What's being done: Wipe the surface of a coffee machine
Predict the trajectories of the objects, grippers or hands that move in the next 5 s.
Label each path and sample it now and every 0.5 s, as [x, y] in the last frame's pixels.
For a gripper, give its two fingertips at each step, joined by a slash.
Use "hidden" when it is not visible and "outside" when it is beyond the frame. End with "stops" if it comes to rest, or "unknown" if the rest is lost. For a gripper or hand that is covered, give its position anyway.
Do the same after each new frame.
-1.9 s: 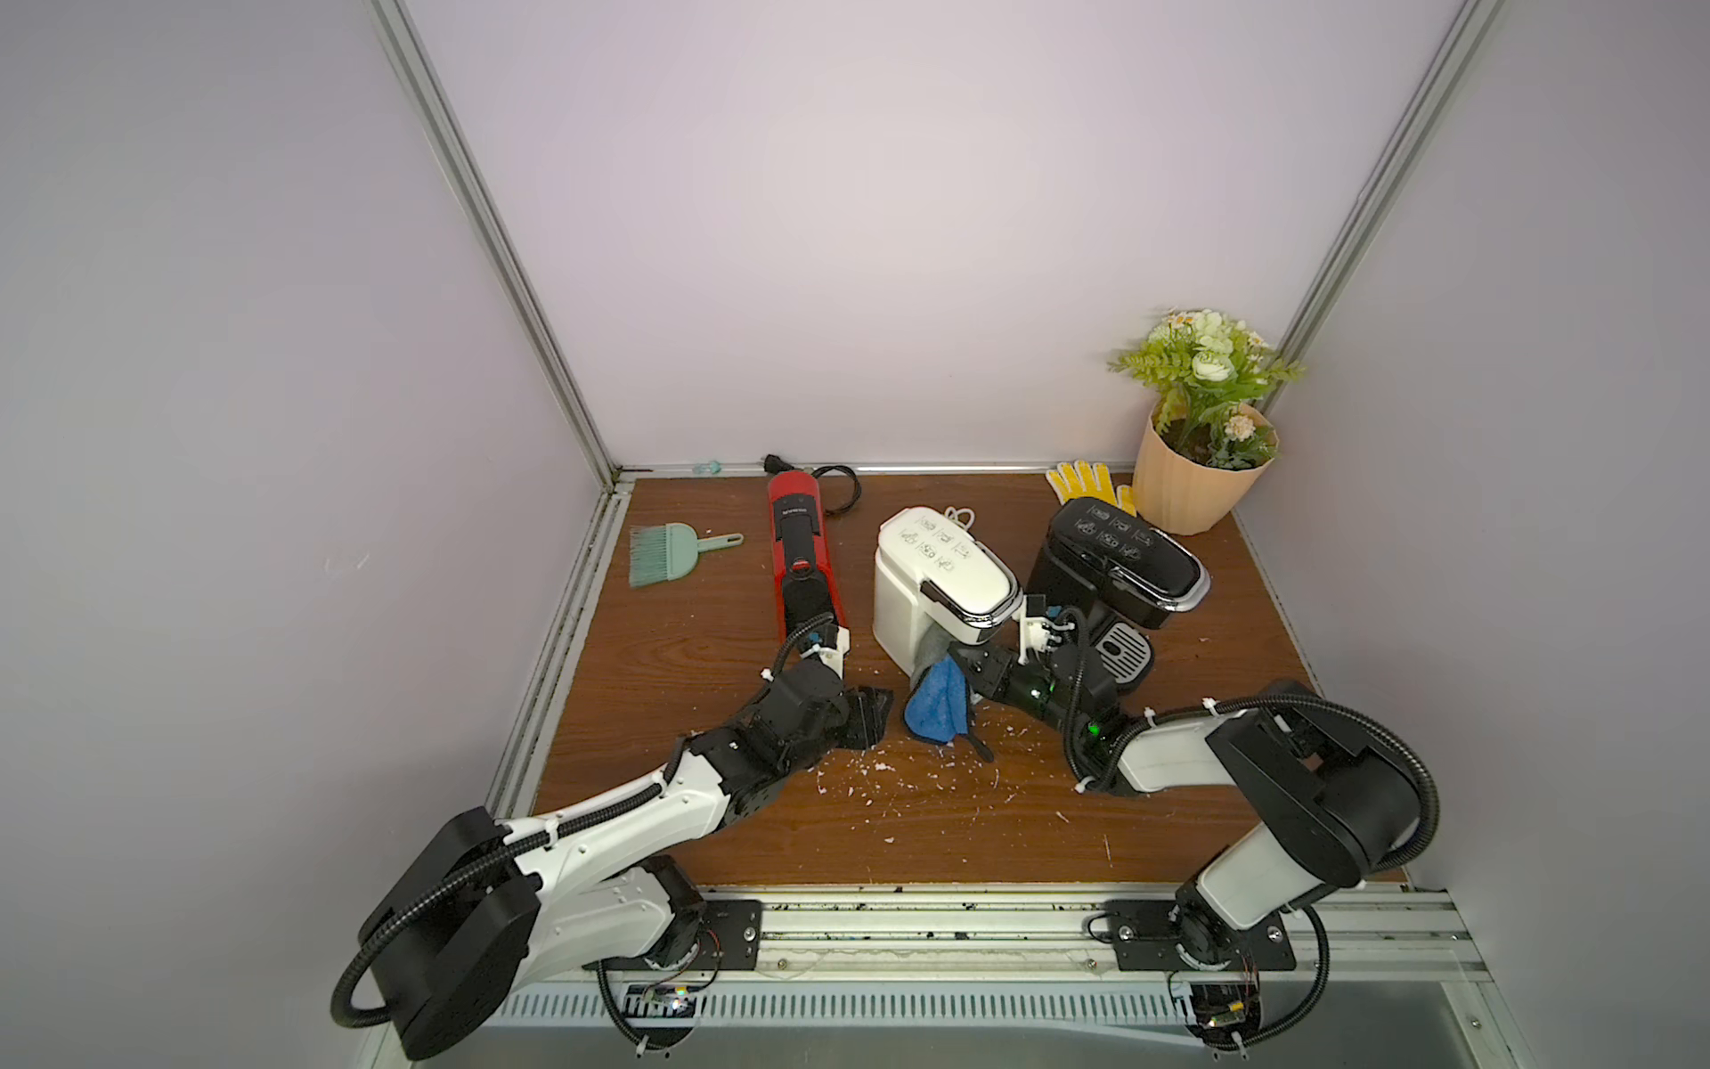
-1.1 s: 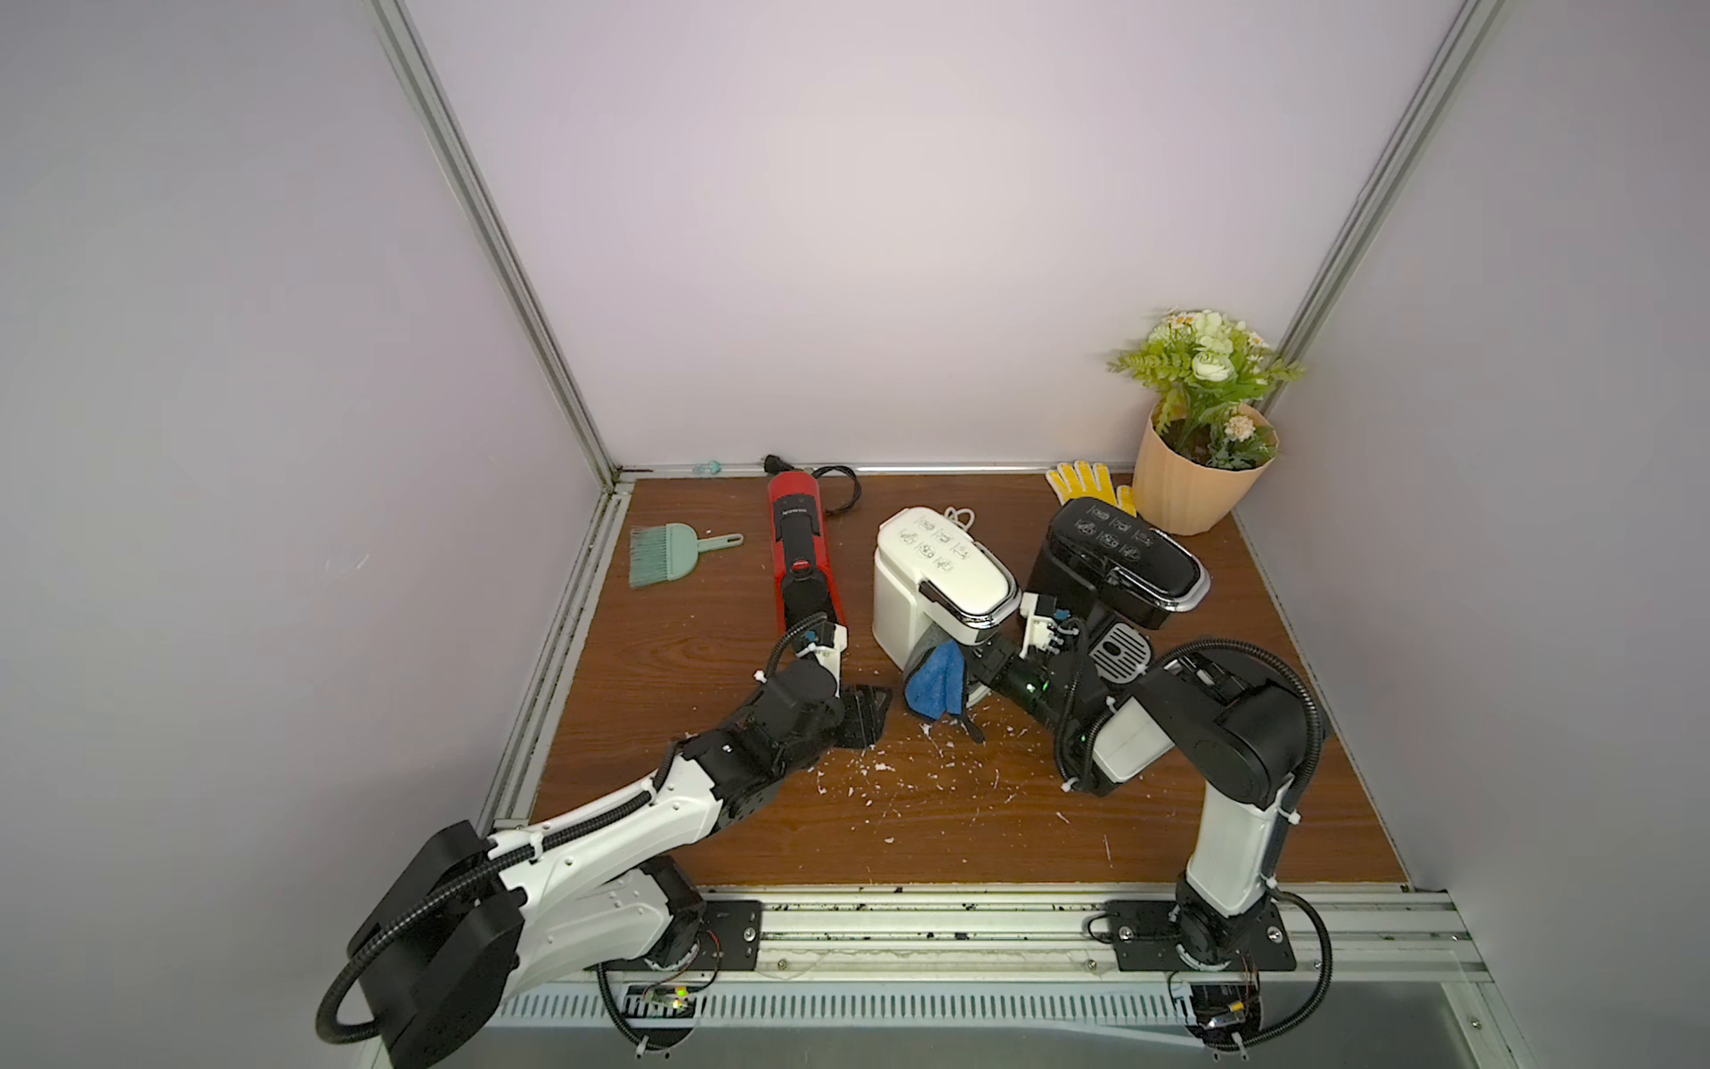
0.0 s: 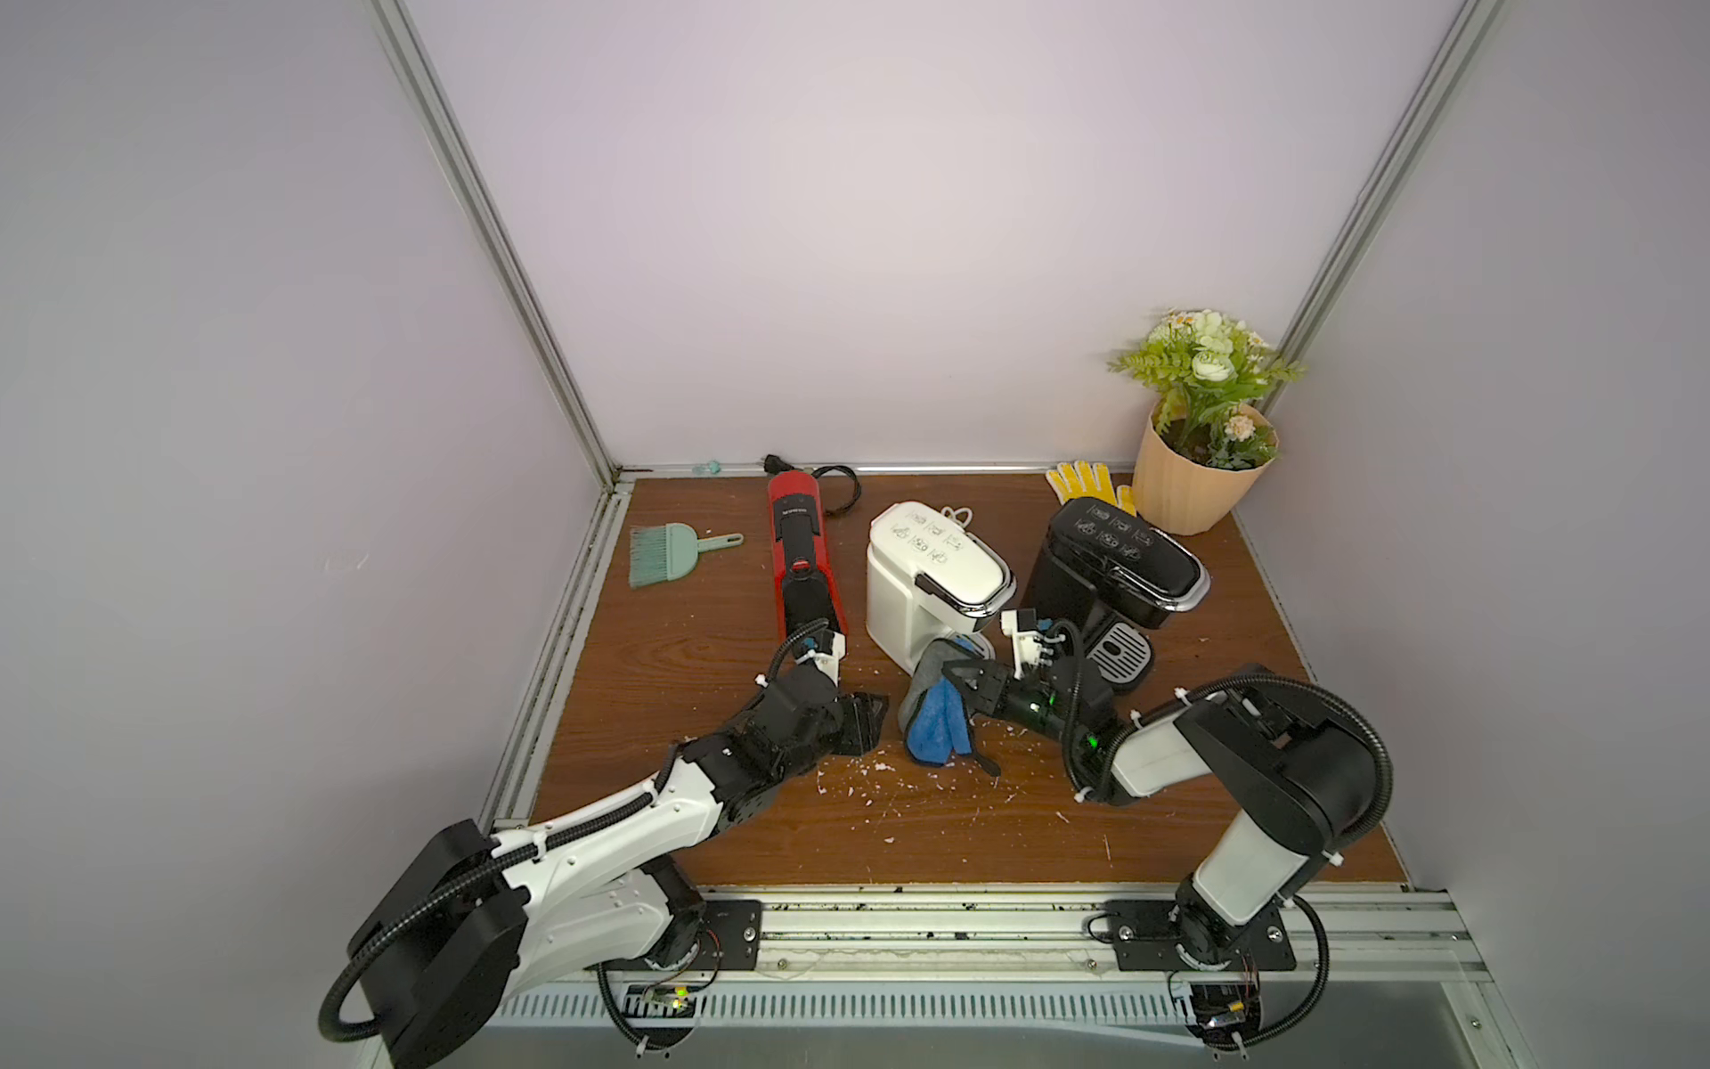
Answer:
blue and grey cloth: [940, 703] [967, 716] [967, 719] [963, 714] [960, 703] [919, 641] [894, 614] [897, 644] [895, 627] [890, 597] [885, 607]
left gripper: [890, 698]/[882, 732] [938, 714]/[916, 746] [962, 703]/[946, 732] [969, 701]/[955, 721] [963, 690]/[955, 705] [921, 639]/[919, 654] [900, 609]/[901, 625] [906, 627]/[909, 643] [907, 608]/[910, 624] [903, 580]/[906, 596] [897, 586]/[900, 602]
right gripper: [949, 665]/[946, 679] [965, 673]/[965, 687] [959, 681]/[959, 695] [955, 673]/[955, 686] [959, 662]/[963, 682] [975, 662]/[986, 693] [993, 669]/[1009, 705] [1001, 676]/[1019, 711] stops

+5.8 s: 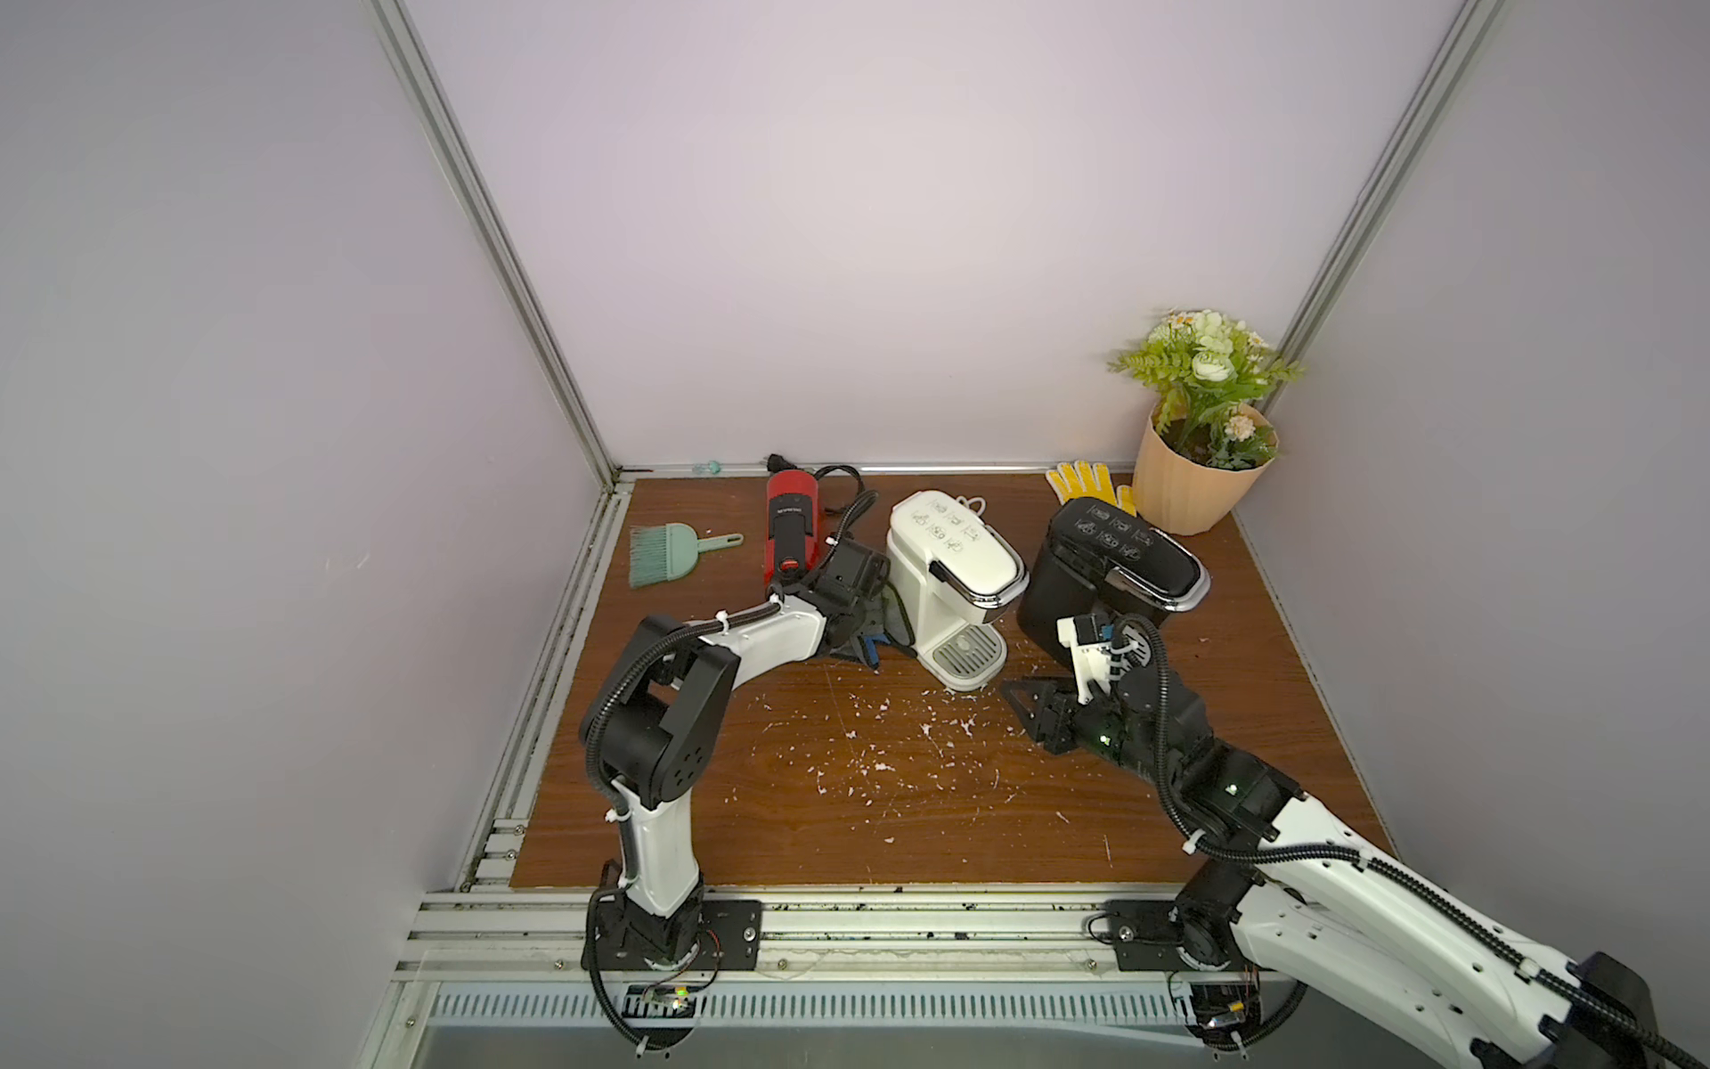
blue and grey cloth: [876, 623] [870, 576] [863, 530] [873, 530] [883, 578] [888, 572] [888, 578] [895, 594] [905, 602] stops
white coffee machine: [949, 585] [949, 585] [949, 585] [952, 583] [962, 583] [969, 583] [970, 583] [970, 583] [972, 580] [983, 568] [983, 564]
left gripper: [887, 596]/[890, 612] [882, 553]/[883, 571] [877, 511]/[877, 529] [883, 514]/[883, 533] [891, 562]/[891, 578] [896, 560]/[896, 576] [896, 563]/[896, 579] [900, 579]/[900, 595] [908, 587]/[908, 603] [920, 562]/[920, 578] [915, 577]/[913, 593]

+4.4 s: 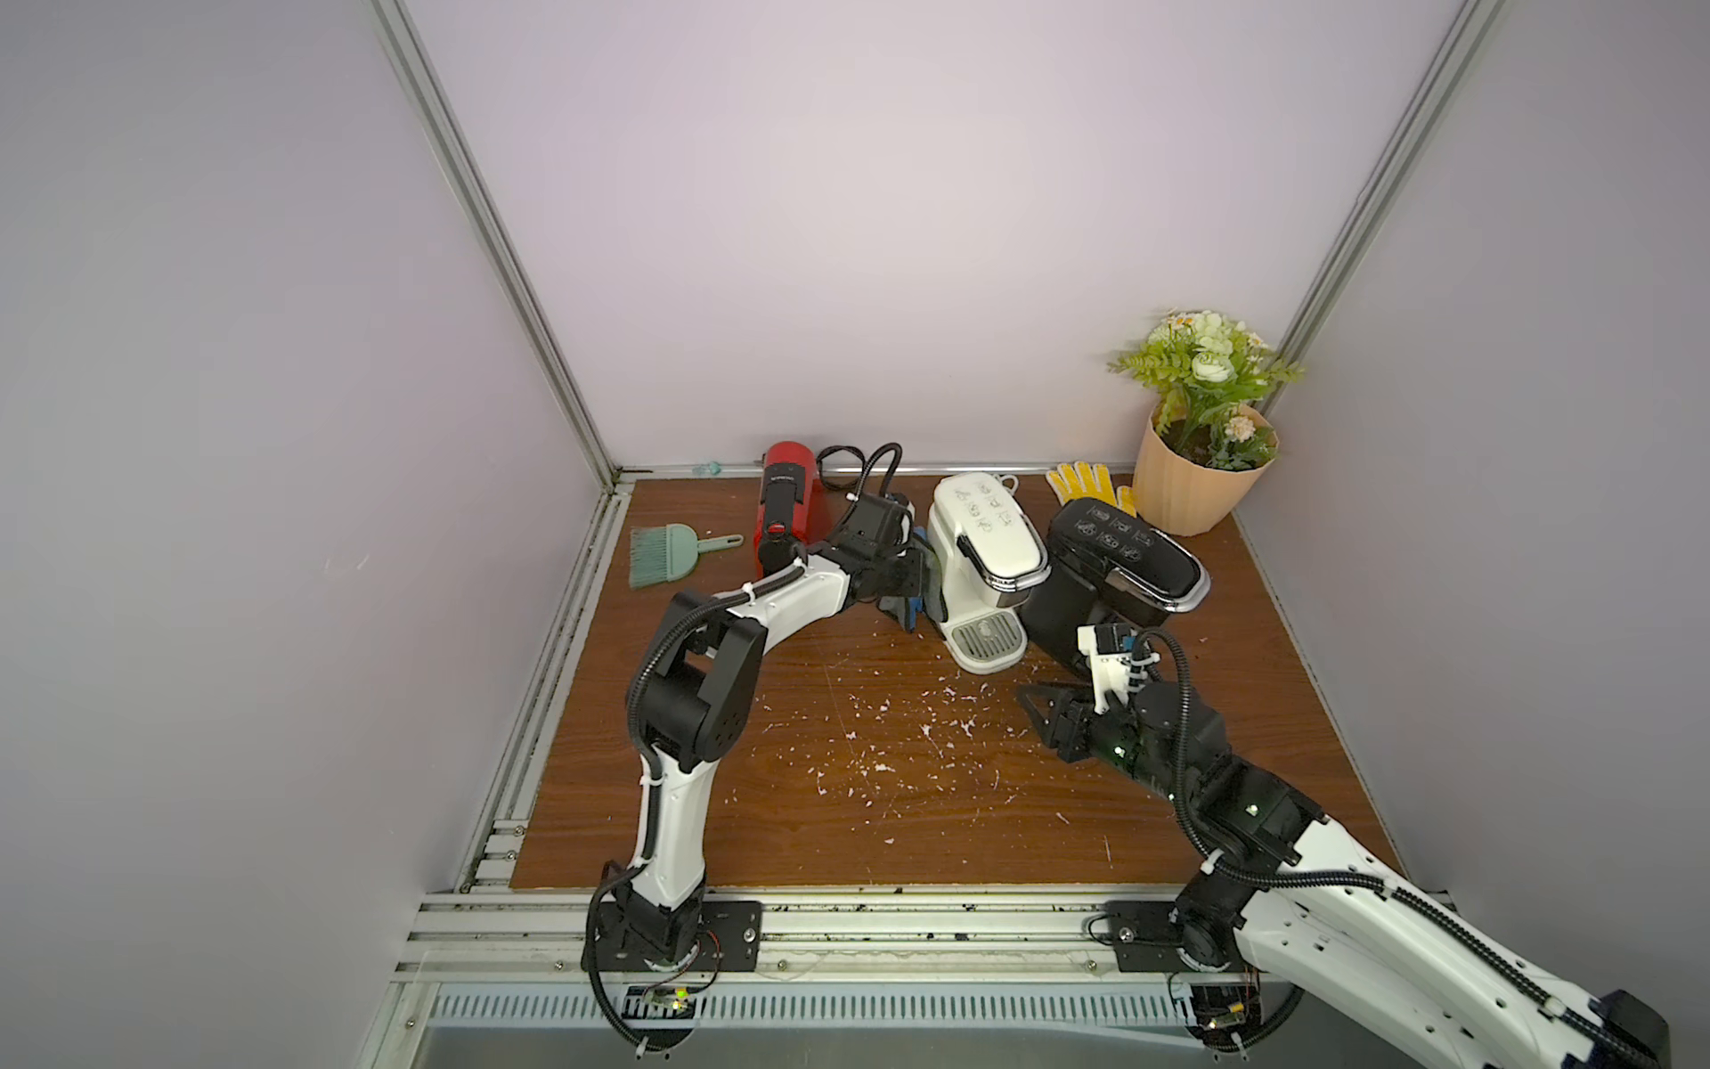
blue and grey cloth: [911, 583] [911, 589] [900, 604] [899, 653] [899, 664] [892, 660] [872, 623] [818, 557] [763, 503] [778, 485] [796, 465]
left gripper: [919, 561]/[919, 577] [917, 573]/[916, 589] [900, 599]/[895, 615] [891, 646]/[887, 661] [886, 657]/[884, 671] [875, 648]/[876, 667] [845, 614]/[858, 644] [786, 571]/[782, 602] [752, 544]/[755, 572] [752, 560]/[759, 589] [753, 580]/[766, 609]
right gripper: [1021, 687]/[1037, 724] [1014, 683]/[1030, 720] [978, 657]/[997, 695] [926, 649]/[937, 683] [899, 653]/[907, 681] [890, 653]/[897, 671] [882, 611]/[887, 629] [836, 551]/[838, 567] [773, 497]/[775, 513] [788, 484]/[791, 500] [809, 470]/[812, 486]

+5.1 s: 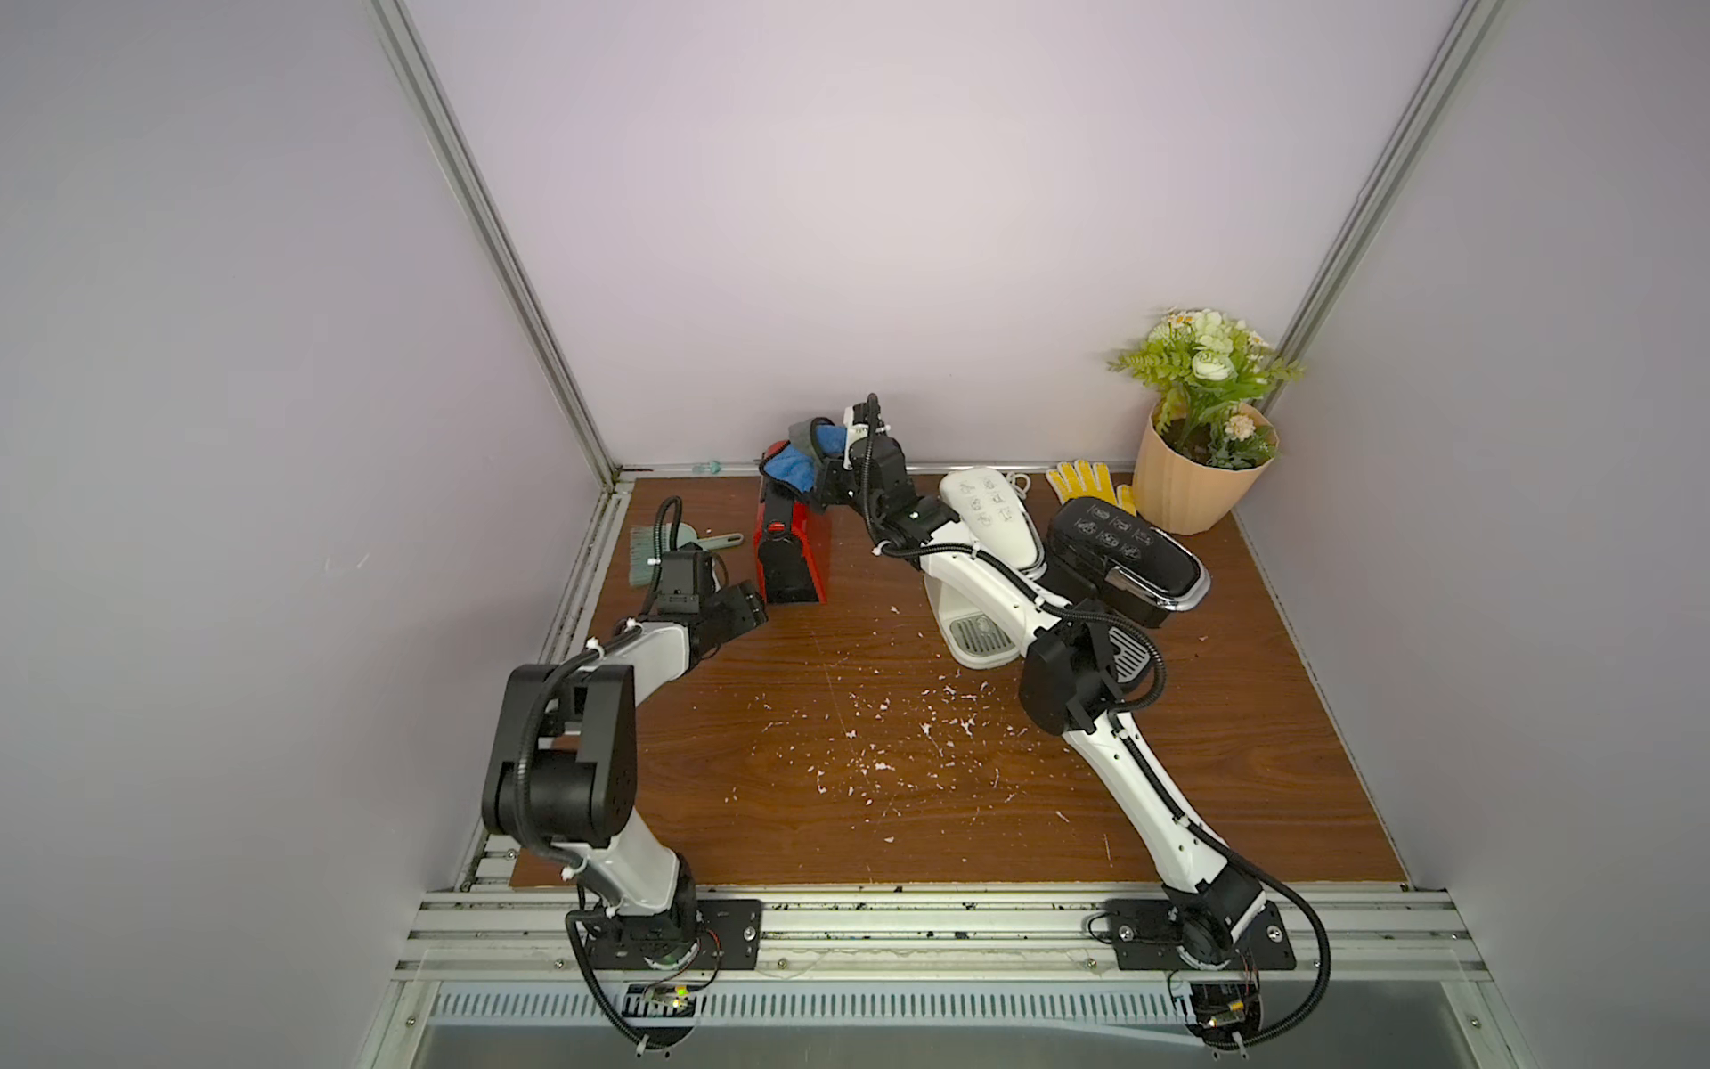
blue and grey cloth: [799, 462] [810, 484] [822, 505] [834, 526] [832, 586] [827, 596] [799, 588] [770, 565] [776, 544] [818, 597] [815, 629]
red coffee machine: [788, 521] [785, 530] [783, 539] [780, 548] [773, 580] stops
left gripper: [753, 583]/[767, 612] [751, 588]/[767, 617] [748, 593]/[767, 623] [745, 599]/[767, 628] [744, 633]/[766, 662] [739, 648]/[762, 675] [738, 652]/[761, 679] [738, 652]/[761, 679] [738, 652]/[761, 679] [738, 652]/[761, 679] [753, 654]/[775, 679]
right gripper: [812, 468]/[815, 484] [824, 481]/[827, 497] [835, 494]/[838, 510] [847, 508]/[850, 524] [842, 569]/[845, 585] [827, 575]/[830, 592] [807, 577]/[809, 593] [785, 562]/[788, 578] [786, 543]/[789, 559] [819, 589]/[822, 605] [822, 618]/[825, 634]

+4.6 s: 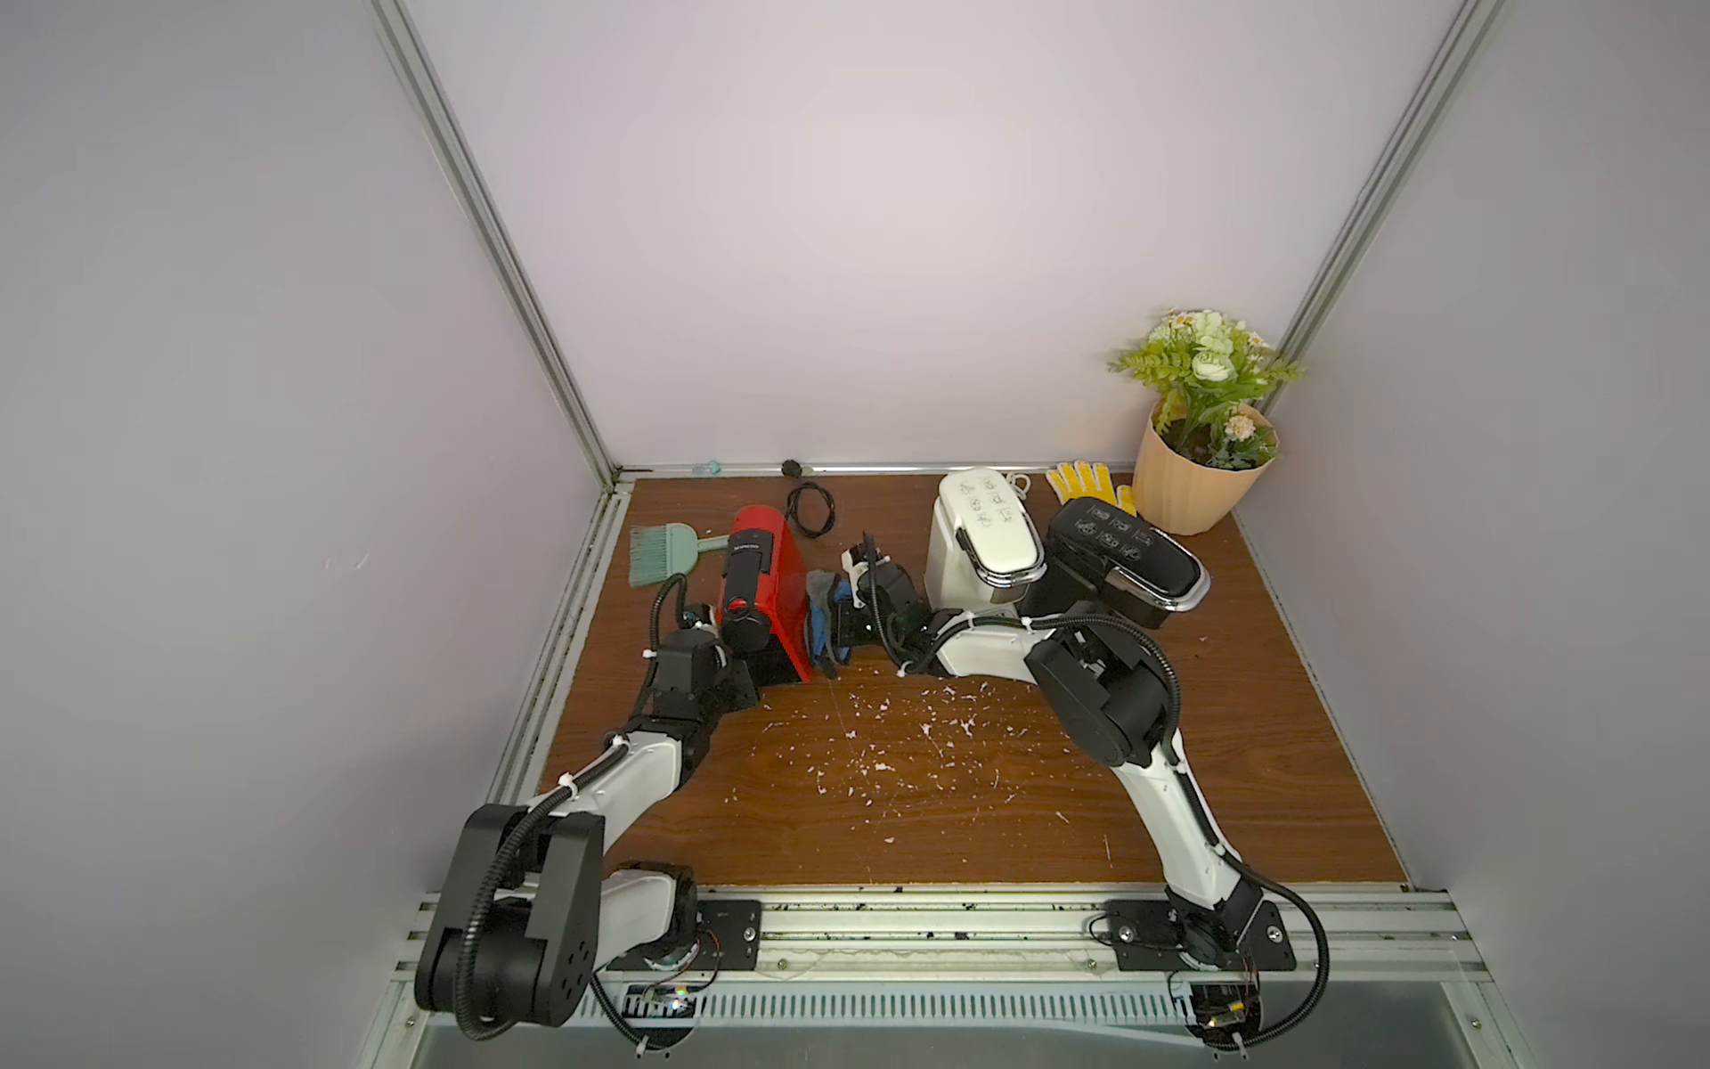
blue and grey cloth: [826, 623] [813, 631] [835, 608] [880, 599] [895, 601] [898, 607] [899, 619] [890, 625] [874, 630] [844, 623] [810, 593]
red coffee machine: [764, 591] [771, 593] [811, 591] [859, 593] [871, 593] stops
left gripper: [738, 652]/[761, 679] [756, 654]/[778, 679] [805, 653]/[826, 677] [854, 660]/[875, 686] [881, 656]/[896, 684] [897, 644]/[904, 673] [893, 617]/[898, 646] [892, 605]/[896, 628] [879, 605]/[877, 623] [848, 605]/[845, 623] [805, 586]/[808, 602]
right gripper: [826, 609]/[828, 625] [821, 620]/[824, 636] [846, 609]/[849, 625] [888, 602]/[891, 618] [907, 604]/[909, 620] [915, 609]/[917, 625] [918, 620]/[920, 636] [908, 618]/[912, 639] [894, 617]/[903, 656] [893, 628]/[907, 665] [918, 627]/[934, 662]

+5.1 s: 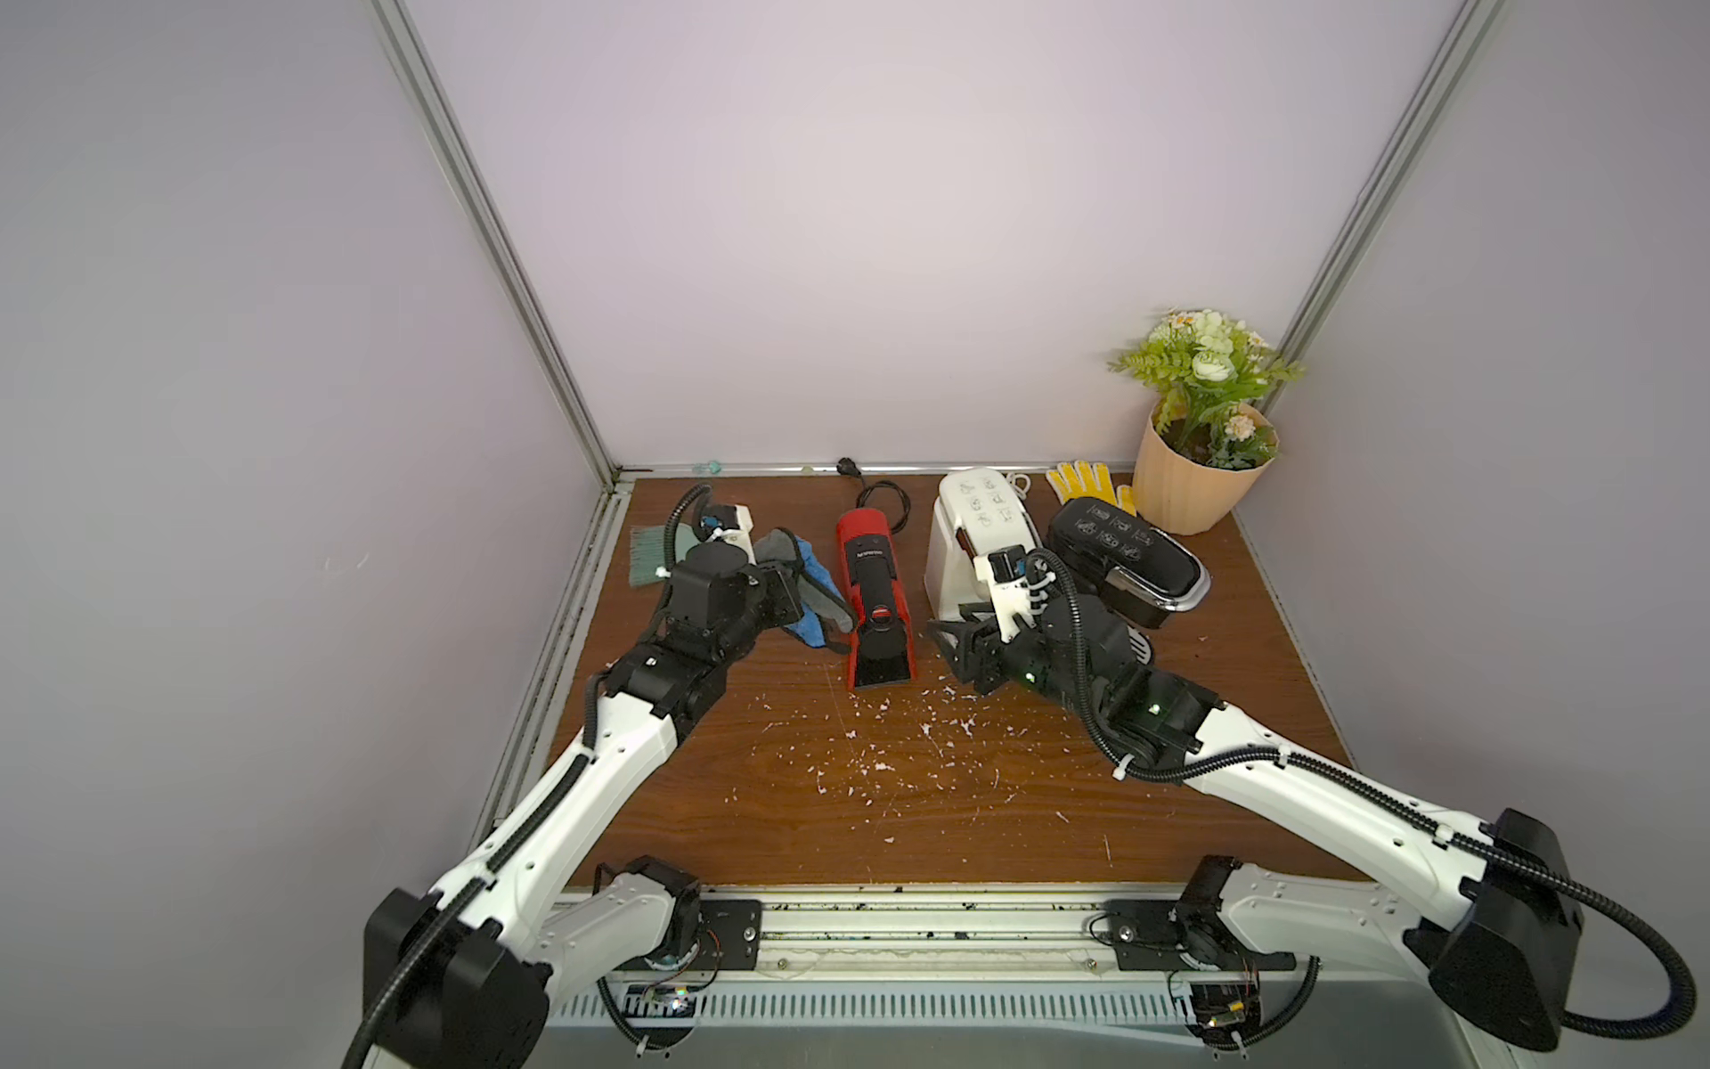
blue and grey cloth: [807, 588] [825, 612] [823, 647] [823, 607] [825, 635] [836, 543] [837, 484] [844, 513] [826, 575] [815, 599] [786, 610]
left gripper: [802, 580]/[804, 596] [828, 592]/[831, 608] [828, 621]/[831, 638] [826, 589]/[829, 605] [828, 606]/[830, 622] [841, 522]/[837, 538] [844, 468]/[837, 481] [854, 500]/[846, 513] [839, 553]/[831, 567] [823, 575]/[815, 591] [789, 590]/[784, 606]
right gripper: [924, 625]/[940, 660] [938, 631]/[954, 665] [940, 631]/[956, 666] [938, 633]/[954, 668] [942, 640]/[958, 675] [945, 641]/[961, 676] [946, 639]/[962, 674] [948, 639]/[964, 673] [959, 647]/[975, 681] [962, 649]/[978, 684] [989, 654]/[1005, 691]

